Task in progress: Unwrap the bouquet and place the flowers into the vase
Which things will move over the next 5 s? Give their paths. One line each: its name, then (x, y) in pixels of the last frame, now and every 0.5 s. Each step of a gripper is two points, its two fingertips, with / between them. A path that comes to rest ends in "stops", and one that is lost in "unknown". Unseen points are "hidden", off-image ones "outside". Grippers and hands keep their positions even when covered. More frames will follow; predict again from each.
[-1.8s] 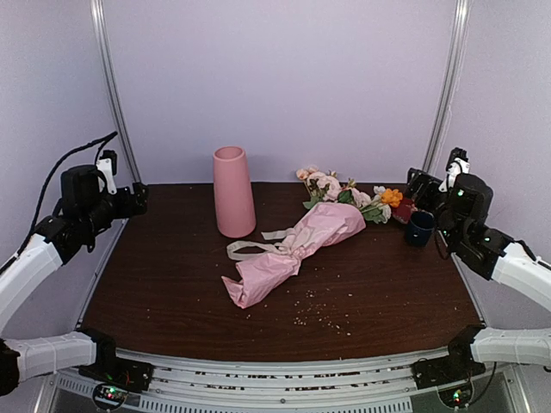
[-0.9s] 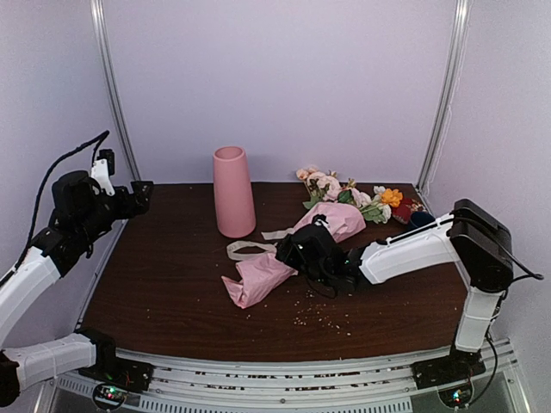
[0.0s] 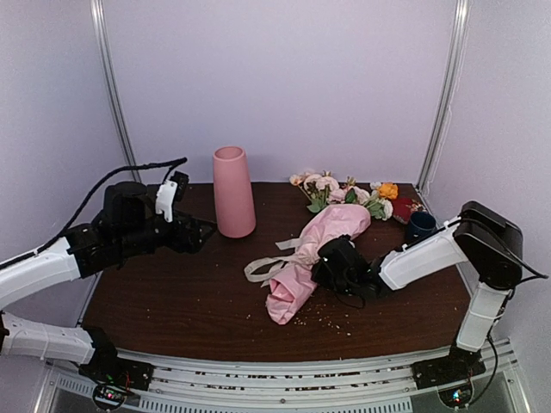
pink wrapping paper: (314, 256) (319, 260) (324, 264) (329, 267) (324, 269) (318, 271) stops
bunch of pink and orange flowers: (337, 216) (337, 216) (336, 215) (336, 215) (327, 215) (319, 215) (312, 214) stops
cream printed ribbon: (282, 261) (290, 263) (297, 265) (305, 267) (300, 271) (295, 275) (291, 279) (293, 278) (297, 275) stops
robot's left gripper: (191, 217)/(215, 226) (231, 261)/(254, 274) (258, 262)/(282, 275) (296, 297)/(316, 311) (303, 306)/(321, 320) (256, 252)/(288, 267) (237, 259)/(264, 264) (254, 265)/(277, 261) (273, 268)/(295, 259) (283, 263)/(296, 255) (287, 253)/(287, 253)
robot's right gripper: (314, 268)/(325, 274) (352, 255)/(371, 264) (337, 245)/(366, 255) (318, 246)/(343, 253) (294, 250)/(320, 255) (311, 208)/(340, 209) (310, 248)/(328, 244) (317, 253)/(336, 250) (323, 263)/(344, 260) (322, 261)/(344, 259) (318, 252)/(341, 249)

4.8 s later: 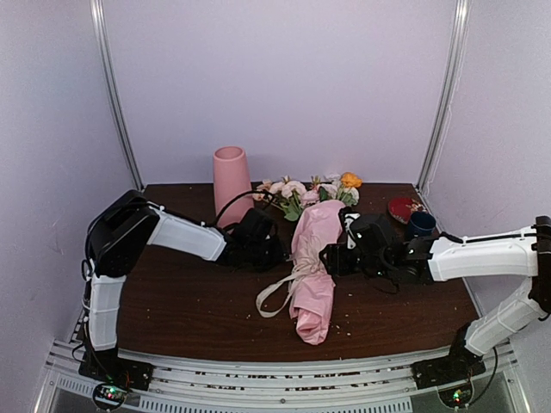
robot's left gripper: (286, 257)/(288, 256) (278, 249)/(282, 247) (256, 254)/(258, 253) (250, 258)/(252, 258) (250, 259)/(252, 259) (253, 258)/(254, 258) (262, 253)/(282, 249) (282, 255)/(299, 258) (290, 262)/(296, 264) (294, 261)/(294, 261) (296, 243)/(296, 243)
robot's right gripper: (320, 255)/(342, 253) (308, 243)/(330, 239) (289, 248)/(305, 239) (298, 259)/(314, 246) (306, 251)/(307, 251) (306, 240)/(306, 240) (311, 255)/(311, 255) (312, 255)/(312, 255) (311, 256)/(311, 256) (304, 245)/(327, 241) (315, 292)/(341, 294)

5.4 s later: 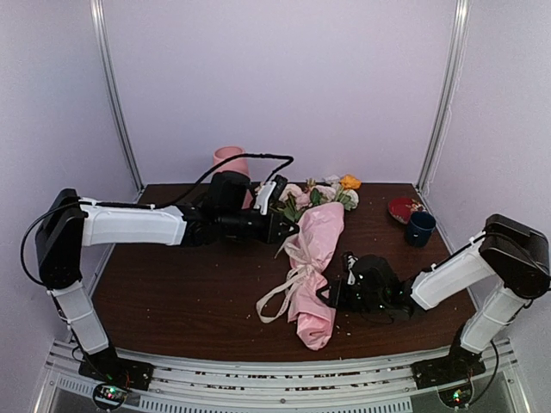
cream printed ribbon: (294, 275) (296, 243) (280, 219) (253, 214) (259, 258) (253, 282) (246, 285) stops
robot's left gripper: (298, 229)/(298, 229) (295, 187)/(295, 187) (231, 67)/(232, 67) (185, 106)/(186, 106) (172, 238)/(172, 238) (182, 278)/(208, 278) (202, 238)/(226, 240) (211, 268)/(231, 269) stops
robot's right gripper: (318, 293)/(328, 296) (317, 292)/(324, 295) (316, 289)/(322, 292) (314, 287)/(325, 291) (331, 273)/(351, 276) (317, 249)/(335, 247) (298, 265)/(314, 257) (306, 268)/(311, 266) (306, 249)/(306, 249) (328, 268)/(331, 267) (313, 271)/(336, 262)

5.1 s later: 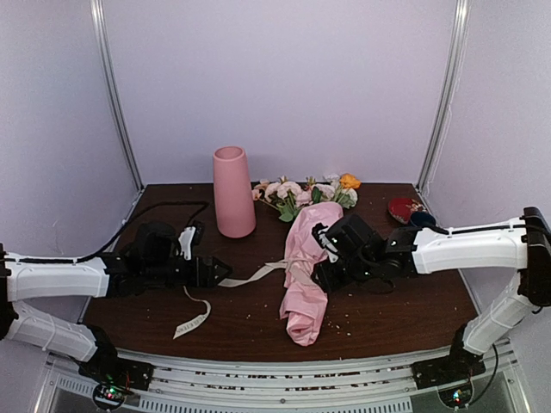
cream printed ribbon: (248, 282) (250, 283) (253, 283) (253, 283) (254, 281) (257, 278) (257, 278) (257, 278) (261, 277) (279, 266) (318, 216)
robot's left gripper: (212, 270)/(231, 270) (210, 270)/(229, 271) (211, 275)/(231, 276) (211, 274)/(231, 275) (210, 274)/(230, 275) (209, 273)/(229, 274) (208, 272)/(228, 272) (208, 272)/(229, 272) (208, 272)/(229, 273) (207, 268)/(227, 269) (204, 233)/(224, 238)
robot's right gripper: (313, 278)/(328, 271) (339, 254)/(339, 254) (312, 295)/(331, 278) (305, 272)/(319, 260) (313, 261)/(315, 259) (313, 227)/(313, 227) (306, 258)/(320, 247) (314, 264)/(323, 257) (321, 250)/(322, 250) (332, 206)/(332, 206) (361, 93)/(362, 93)

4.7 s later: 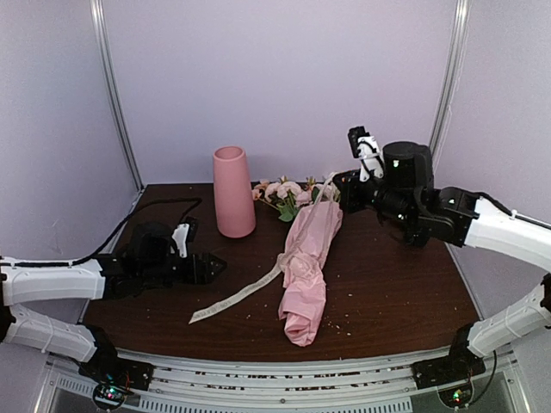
cream printed ribbon: (286, 257) (335, 194) (330, 221) (324, 245) (327, 244) (325, 244) (311, 258) (235, 237) (160, 198) (151, 189) (166, 239)
robot's left gripper: (205, 263)/(225, 264) (206, 200)/(225, 209) (276, 181)/(283, 213) (330, 189)/(331, 227) (329, 243)/(328, 266) (334, 254)/(334, 255) (312, 255)/(312, 255) (232, 201)/(233, 201) (142, 114)/(142, 114) (136, 121)/(137, 121) (153, 214)/(159, 214)
robot's right gripper: (335, 178)/(336, 178) (376, 58)/(376, 58) (330, 141)/(330, 141) (335, 157)/(335, 157) (338, 150)/(338, 150) (339, 147)/(339, 147) (333, 197)/(333, 197) (308, 222)/(337, 222) (349, 187)/(381, 191) (361, 198)/(394, 200) (338, 236)/(370, 235)

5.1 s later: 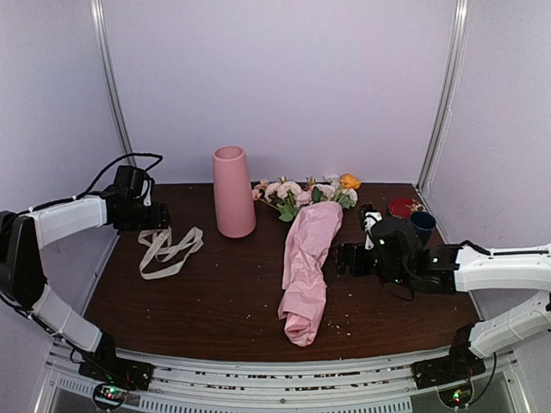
pink wrapping paper: (307, 269) (307, 269) (307, 269) (326, 271) (328, 271) (327, 271) (318, 267) (300, 262) (293, 260) stops
robot's left gripper: (146, 221)/(169, 219) (126, 183)/(155, 177) (207, 254)/(235, 259) (211, 261)/(237, 265) (209, 267)/(235, 270) (206, 267)/(232, 269) (206, 268)/(232, 270) (207, 274)/(234, 276) (230, 269)/(252, 268) (214, 280)/(236, 271) (181, 280)/(202, 269)
robot's right gripper: (330, 250)/(362, 248) (304, 245)/(337, 243) (313, 259)/(327, 258) (334, 261)/(341, 262) (291, 275)/(312, 266) (315, 300)/(328, 288) (301, 266)/(301, 266) (322, 268)/(334, 269) (320, 236)/(348, 237) (266, 264)/(297, 248) (250, 305)/(270, 278)

